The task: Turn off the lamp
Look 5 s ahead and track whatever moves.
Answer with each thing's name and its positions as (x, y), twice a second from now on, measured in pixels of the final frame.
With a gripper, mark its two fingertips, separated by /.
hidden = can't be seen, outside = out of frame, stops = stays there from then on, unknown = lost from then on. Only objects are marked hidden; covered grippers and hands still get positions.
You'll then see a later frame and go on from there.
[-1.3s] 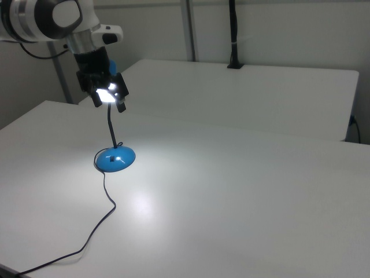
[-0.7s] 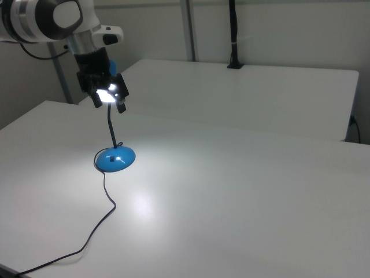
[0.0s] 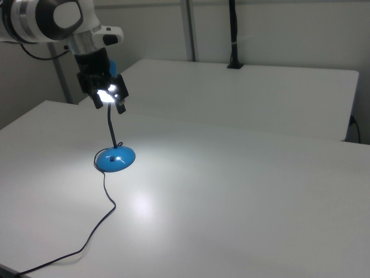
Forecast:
gripper: (122, 113)/(101, 108) (114, 115)/(110, 115) (109, 121)/(108, 121) (107, 141)/(107, 141) (113, 157)/(113, 157) (111, 163)/(111, 163) (113, 159)/(112, 159) (112, 160)/(112, 160) (112, 161)/(112, 161) (111, 167)/(110, 167) (101, 157)/(101, 157)

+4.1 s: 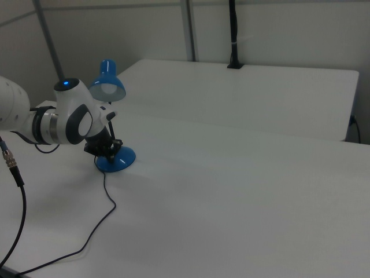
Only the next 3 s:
gripper: (112, 161)/(112, 161) (110, 168)/(110, 168) (99, 154)/(99, 154) (104, 132)/(101, 132) (115, 123)/(93, 120) (118, 115)/(94, 112) (123, 113)/(100, 110)

